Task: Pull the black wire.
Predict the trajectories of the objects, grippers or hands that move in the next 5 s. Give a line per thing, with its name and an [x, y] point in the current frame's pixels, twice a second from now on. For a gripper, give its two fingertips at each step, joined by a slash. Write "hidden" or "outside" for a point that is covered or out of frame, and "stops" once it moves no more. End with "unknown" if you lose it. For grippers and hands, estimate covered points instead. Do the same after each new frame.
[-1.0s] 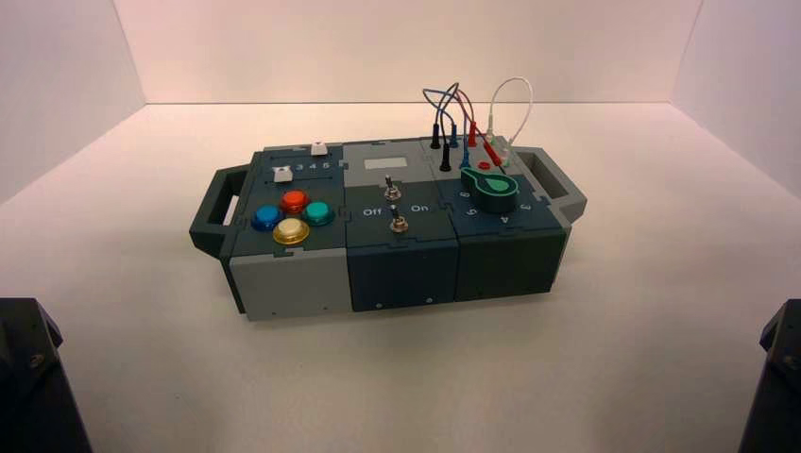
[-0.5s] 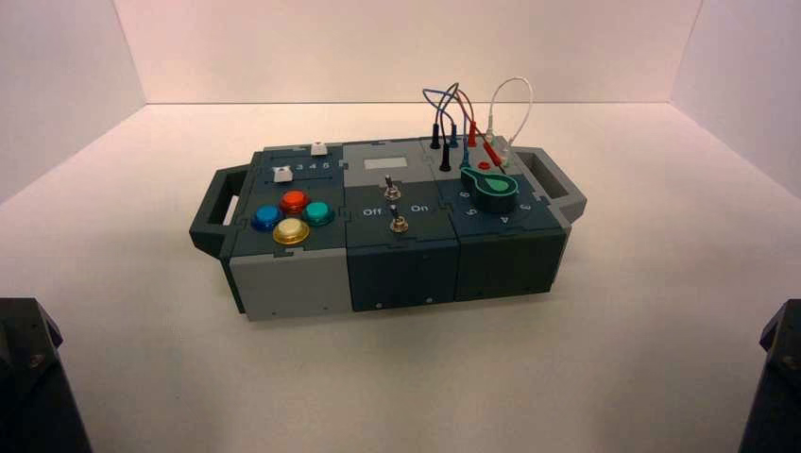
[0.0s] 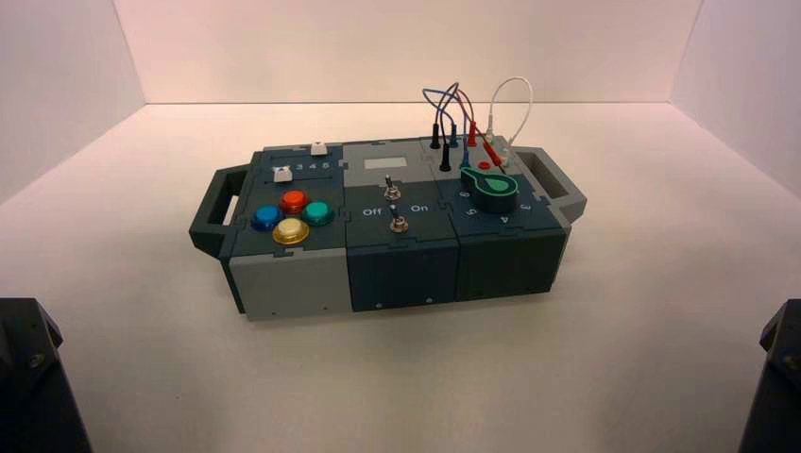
robot's left gripper: outside outside outside [217, 19]/[217, 19] [267, 50]/[267, 50] [274, 54]/[274, 54] stops
robot's right gripper: outside [606, 10]/[614, 11] [497, 75]/[528, 71] [444, 153]/[475, 145] [434, 169]/[465, 159] [432, 161]/[470, 151] [429, 164]/[466, 154] [430, 160]/[467, 150] [423, 161]/[460, 152] [426, 164]/[462, 154] [444, 156]/[455, 153]

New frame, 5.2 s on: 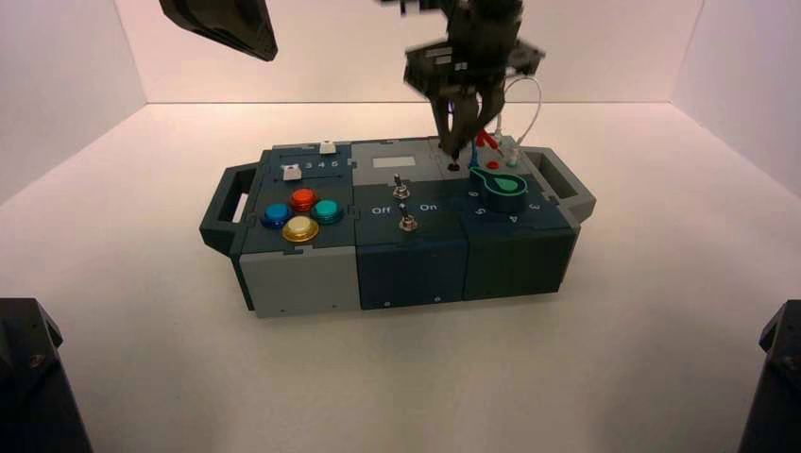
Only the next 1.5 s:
black wire with plugs: [449, 123] [443, 104] [438, 114] [434, 121]
robot's left gripper: [274, 54]/[274, 54] [274, 53]/[274, 53] [273, 50]/[273, 50] [261, 32]/[261, 32]
robot's right gripper: [447, 136]/[458, 133] [434, 114]/[445, 111] [393, 133]/[452, 120] [385, 88]/[453, 77]

